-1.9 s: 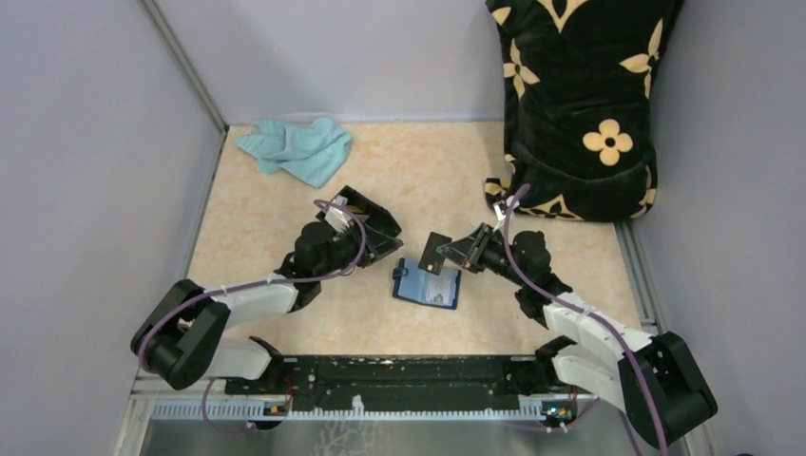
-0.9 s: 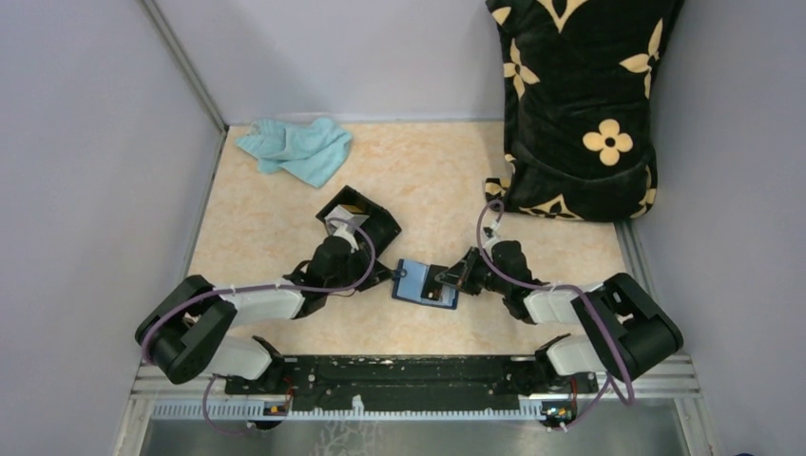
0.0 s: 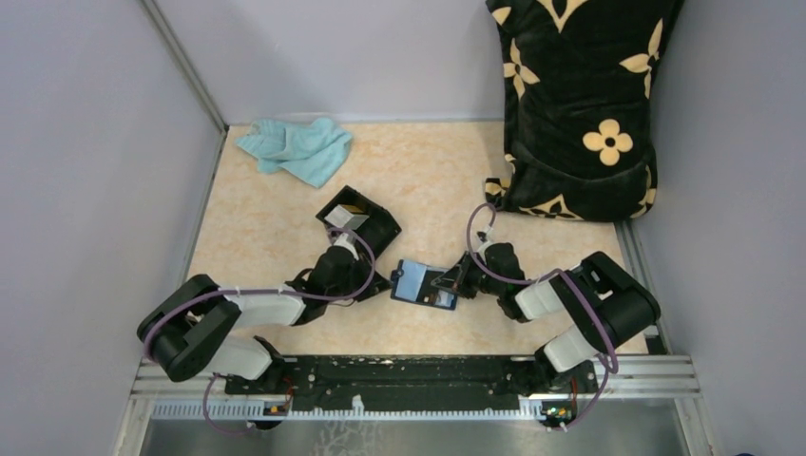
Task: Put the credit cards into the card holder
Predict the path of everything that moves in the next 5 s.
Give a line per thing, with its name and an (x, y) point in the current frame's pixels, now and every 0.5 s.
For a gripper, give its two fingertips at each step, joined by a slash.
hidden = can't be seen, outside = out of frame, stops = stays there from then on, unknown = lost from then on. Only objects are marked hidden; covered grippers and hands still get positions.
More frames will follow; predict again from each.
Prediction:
black credit card: (429, 287) (428, 286) (428, 284) (426, 281) (421, 281) (421, 281) (424, 281) (430, 282) (438, 283) (446, 282) (447, 282)
blue card holder: (424, 285) (424, 285) (425, 286) (426, 284) (426, 283) (428, 284) (430, 286) (436, 286) (443, 286) (453, 285) (453, 285)
robot's left gripper: (391, 284)/(391, 284) (394, 289)/(394, 289) (395, 289)/(395, 289) (397, 289)/(397, 288) (397, 289)/(397, 289) (397, 289)/(397, 289) (396, 290)/(396, 290) (395, 292)/(395, 292) (399, 291)/(399, 291) (410, 296)/(410, 296) (416, 302)/(419, 301)
robot's right gripper: (432, 282)/(432, 282) (429, 280)/(429, 280) (431, 279)/(431, 279) (430, 275)/(430, 276) (423, 277)/(423, 277) (412, 271)/(423, 275) (417, 273)/(430, 277) (424, 274)/(437, 278) (429, 275)/(443, 278) (432, 275)/(451, 277) (433, 275)/(451, 277)

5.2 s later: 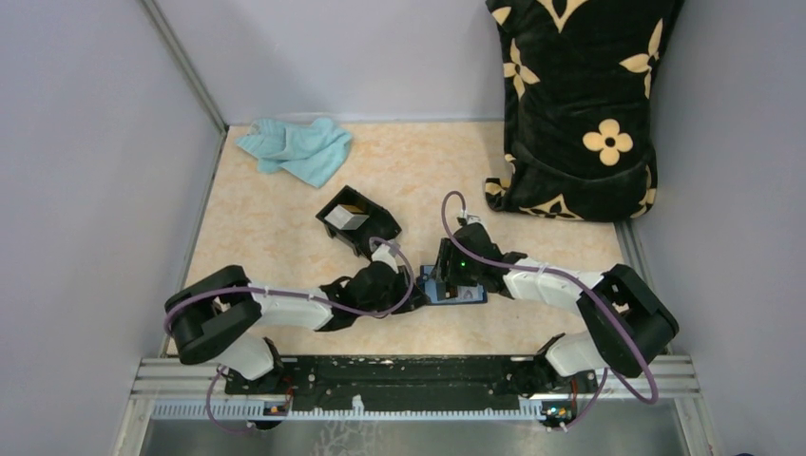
robot's left gripper: (425, 299)/(429, 298) (436, 295)/(440, 295) (434, 293)/(439, 293) (435, 292)/(439, 292) (436, 292)/(440, 292) (436, 292)/(441, 292) (437, 292)/(441, 292) (436, 292)/(444, 292) (426, 286)/(439, 286) (406, 289)/(418, 289) (412, 289)/(422, 289)
robot's right gripper: (433, 274)/(450, 277) (432, 275)/(450, 277) (432, 275)/(450, 278) (437, 277)/(457, 279) (446, 274)/(467, 277) (453, 272)/(468, 274) (469, 285)/(470, 285) (468, 290)/(468, 290) (465, 289)/(465, 289) stops

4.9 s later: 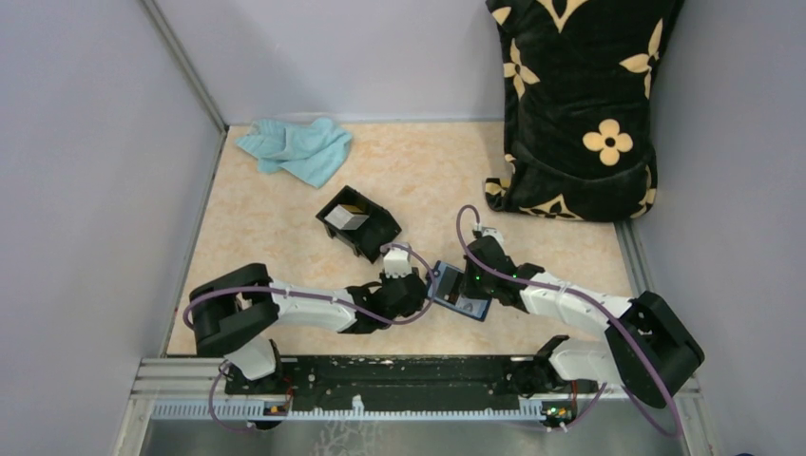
robot's left gripper: (411, 289)/(421, 289) (415, 288)/(426, 289) (418, 289)/(428, 289) (420, 288)/(429, 288) (420, 288)/(429, 288) (419, 288)/(429, 288) (418, 289)/(429, 288) (400, 295)/(412, 293) (354, 287)/(368, 280) (319, 272)/(331, 262) (316, 261)/(326, 251)
robot's right gripper: (461, 289)/(461, 289) (458, 288)/(458, 288) (456, 288)/(456, 288) (458, 282)/(458, 282) (463, 288)/(463, 288) (458, 287)/(458, 287) (456, 286)/(456, 286) (458, 287)/(460, 287) (419, 227)/(436, 225) (360, 210)/(374, 202) (341, 209)/(353, 199)

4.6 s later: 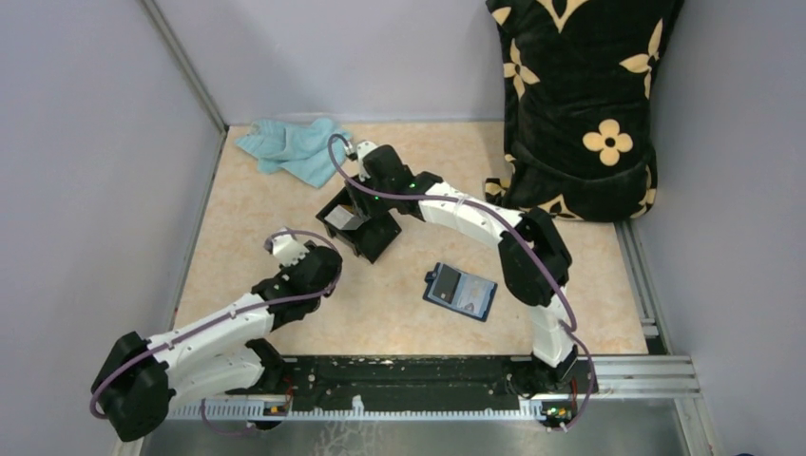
black card box: (359, 223) (361, 221) (364, 218) (368, 212) (370, 210) (372, 209) (373, 208) (380, 215) (388, 223) stops
gold credit card: (355, 209) hidden hidden hidden hidden (368, 196) (370, 195) (379, 200) (388, 207) hidden hidden
robot's left gripper: (318, 268)/(330, 259) (316, 260)/(326, 249) (325, 245)/(333, 234) (330, 239)/(338, 228) (333, 235)/(341, 224) (335, 232)/(344, 221) (338, 230)/(346, 220) (340, 234)/(348, 224) (344, 238)/(352, 228) (348, 242)/(357, 231) (349, 243)/(357, 233)
robot's right gripper: (354, 212)/(368, 204) (338, 207)/(350, 197) (352, 206)/(363, 198) (359, 199)/(371, 190) (369, 181)/(380, 173) (373, 195)/(383, 188) (381, 193)/(384, 191) (391, 200)/(394, 199) (401, 210)/(406, 207) (396, 201)/(409, 193) (372, 200)/(385, 192)

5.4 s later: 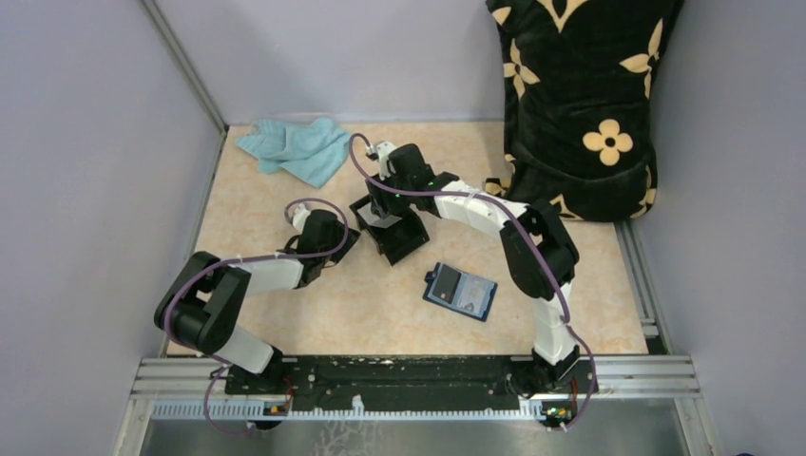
gold credit card: hidden hidden hidden hidden hidden hidden hidden hidden (393, 204) (403, 200) (414, 244)
robot's right gripper: (372, 210)/(384, 203) (374, 209)/(386, 203) (371, 211)/(381, 206) (374, 209)/(380, 206) (374, 208)/(379, 206) (373, 207)/(377, 206) (373, 208)/(377, 206) (368, 208)/(372, 206) (383, 203)/(384, 202) (405, 193)/(405, 193) (416, 225)/(416, 224)

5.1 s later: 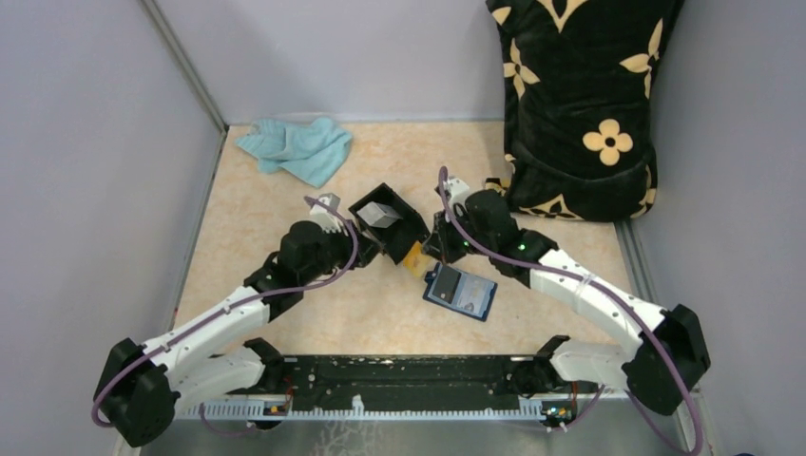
gold credit card: (417, 261) (417, 292) (418, 296) (414, 296) (417, 294) (421, 286) (430, 288) (437, 284) (453, 283) (470, 283) (488, 293)
robot's left gripper: (370, 245)/(382, 245) (396, 268)/(404, 274) (404, 281)/(410, 287) (408, 292)/(411, 297) (413, 298)/(413, 298) (415, 291)/(415, 291) (427, 292)/(427, 292) (434, 288)/(434, 288) (434, 288)/(437, 289) (424, 275)/(432, 275) (421, 278)/(431, 278)
robot's right gripper: (421, 248)/(421, 248) (423, 278)/(424, 278) (425, 281)/(425, 281) (420, 280)/(421, 280) (422, 277)/(428, 275) (436, 284)/(445, 282) (434, 280)/(441, 279) (435, 280)/(440, 279) (438, 281)/(438, 281) (473, 280)/(473, 280) (492, 291)/(492, 291)

